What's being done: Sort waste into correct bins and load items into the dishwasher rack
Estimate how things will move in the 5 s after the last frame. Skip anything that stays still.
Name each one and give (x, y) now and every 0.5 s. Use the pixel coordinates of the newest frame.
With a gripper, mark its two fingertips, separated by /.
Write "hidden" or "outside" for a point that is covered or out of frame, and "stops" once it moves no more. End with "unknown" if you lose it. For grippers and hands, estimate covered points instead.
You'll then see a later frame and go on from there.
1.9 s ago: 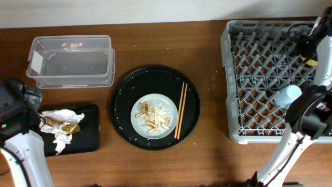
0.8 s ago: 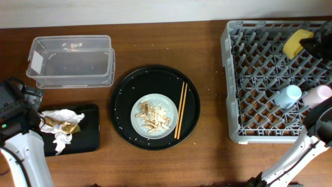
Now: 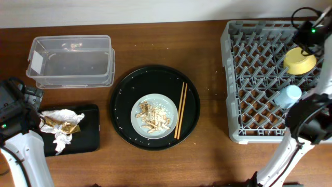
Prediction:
small grey plate: (154, 116) (154, 116) (154, 116) (154, 116) (154, 116) (154, 116) (154, 116) (154, 116) (154, 116) (148, 114) (146, 101)
food scraps: (154, 117) (154, 117) (154, 117) (154, 117) (154, 117) (154, 117) (154, 117) (154, 117) (154, 117) (147, 114) (144, 103)
robot's left gripper: (18, 122)/(28, 93) (18, 122)/(28, 93) (18, 122)/(28, 93) (18, 122)/(28, 93) (17, 122)/(27, 93) (103, 99)/(128, 91) (148, 100)/(175, 105) (159, 124)/(174, 133) (161, 129)/(173, 137) (165, 130)/(165, 130) (166, 114)/(166, 114)
robot's right gripper: (295, 39)/(301, 44) (304, 60)/(304, 60) (327, 59)/(327, 59) (204, 55)/(222, 58) (177, 75)/(200, 64) (263, 59)/(292, 59) stops

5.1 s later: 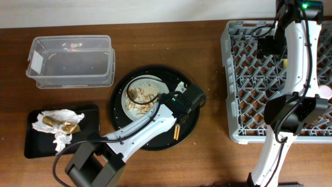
small grey plate: (145, 98) (145, 111) (147, 114) (147, 114) (147, 114) (147, 114) (147, 114) (147, 114) (147, 114) (147, 114) (143, 114)
food scraps: (143, 100) (140, 113) (144, 117) (144, 117) (144, 117) (144, 117) (144, 117) (144, 117) (144, 117) (144, 117) (141, 117)
crumpled white napkin: (59, 127) (59, 127) (59, 127) (59, 127) (58, 124) (51, 106) (62, 68) (76, 53) (82, 62) stops
gold wrapper: (61, 125) (61, 125) (61, 125) (61, 125) (60, 122) (51, 108) (56, 69) (74, 50) (95, 57) stops
robot's left gripper: (167, 109)/(167, 109) (167, 117)/(167, 117) (103, 99)/(126, 91) (54, 141)/(63, 117) (59, 134)/(64, 120) (58, 125)/(58, 125) (54, 45)/(54, 45) (57, 45)/(70, 30) (127, 81)/(147, 78) (158, 107)/(173, 105) (161, 107)/(169, 106)

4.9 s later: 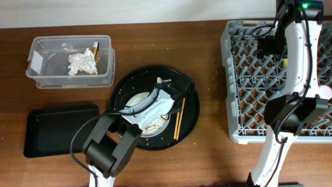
small grey plate: (147, 114) (127, 111) (108, 108) (88, 107) (70, 114) (64, 111) (61, 109) (94, 107) (128, 105) (142, 104) (143, 103)
food scraps: (144, 117) (126, 115) (107, 113) (88, 113) (66, 122) (61, 130) stops
robot's left gripper: (161, 108)/(170, 106) (162, 108)/(162, 108) (160, 100)/(160, 100) (104, 89)/(104, 89) (71, 93)/(71, 93) (57, 89)/(57, 89) (51, 88)/(51, 88) (162, 90)/(162, 90) (163, 99)/(164, 99) (180, 99)/(191, 104) (176, 102)/(184, 105)

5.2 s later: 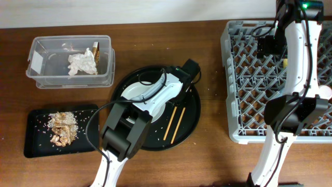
wooden chopstick: (173, 113) (197, 98) (247, 81) (240, 94) stops
wooden chopstick: (181, 117) (181, 117) (181, 117) (181, 117) (181, 117) (197, 99) (223, 74) (241, 71) stops
robot's left gripper: (178, 103)/(180, 104) (196, 80)/(196, 80) (247, 67)/(248, 67) (184, 76)/(208, 79) (179, 111)/(190, 116) (182, 111)/(183, 112) (229, 56)/(229, 56) (237, 70)/(242, 70) (227, 54)/(235, 56) (39, 61)/(65, 46) (22, 88)/(46, 68)
robot's right gripper: (263, 59)/(292, 59) (263, 59)/(292, 59) (263, 59)/(292, 59) (264, 59)/(293, 59) (264, 59)/(293, 59) (264, 59)/(293, 59) (264, 59)/(293, 59) (264, 59)/(293, 59) (264, 59)/(293, 59) (264, 59)/(293, 59) (240, 46)/(263, 54)

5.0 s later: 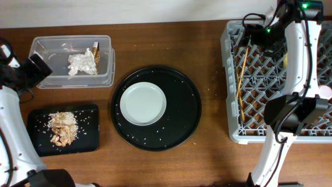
small grey plate: (143, 103) (143, 103) (143, 103) (143, 103) (143, 103) (156, 90) (208, 54) (257, 37) (254, 45) stops
wooden chopstick: (242, 73) (245, 70) (246, 69) (239, 80) (239, 83) stops
robot's right gripper: (239, 46)/(262, 54) (243, 59)/(244, 59) (250, 39)/(252, 39) (195, 59)/(217, 59) (159, 101)/(168, 99) (164, 104)/(165, 104) (265, 42)/(265, 42) (287, 24)/(287, 24) (259, 28)/(290, 28) (243, 130)/(275, 134) (228, 117)/(255, 116)

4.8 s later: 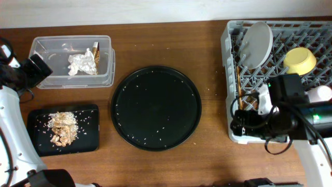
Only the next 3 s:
robot's left gripper: (22, 88)/(46, 68) (22, 88)/(46, 68) (22, 88)/(46, 68) (22, 88)/(46, 68) (61, 85)/(89, 74) (89, 115)/(117, 116) (85, 119)/(113, 119)
robot's right gripper: (232, 128)/(261, 132) (224, 118)/(250, 111) (232, 113)/(259, 110) stops

